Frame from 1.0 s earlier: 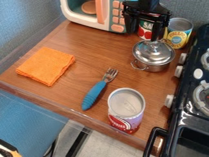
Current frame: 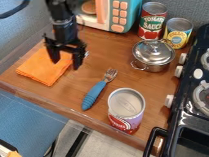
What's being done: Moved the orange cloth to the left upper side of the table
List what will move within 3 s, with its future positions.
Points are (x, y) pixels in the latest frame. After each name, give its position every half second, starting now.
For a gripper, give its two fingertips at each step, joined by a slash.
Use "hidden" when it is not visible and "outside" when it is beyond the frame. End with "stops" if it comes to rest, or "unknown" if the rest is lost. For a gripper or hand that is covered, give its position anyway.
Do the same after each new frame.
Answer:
orange cloth: (46, 65) (46, 65) (46, 65) (50, 58) (64, 45) (75, 40) (80, 40)
black robot gripper: (55, 63)/(76, 69) (38, 64)/(58, 72) (31, 62)/(51, 69) (40, 59)/(59, 64) (55, 46)/(72, 49) (66, 40)/(83, 44) (71, 35)/(88, 39)

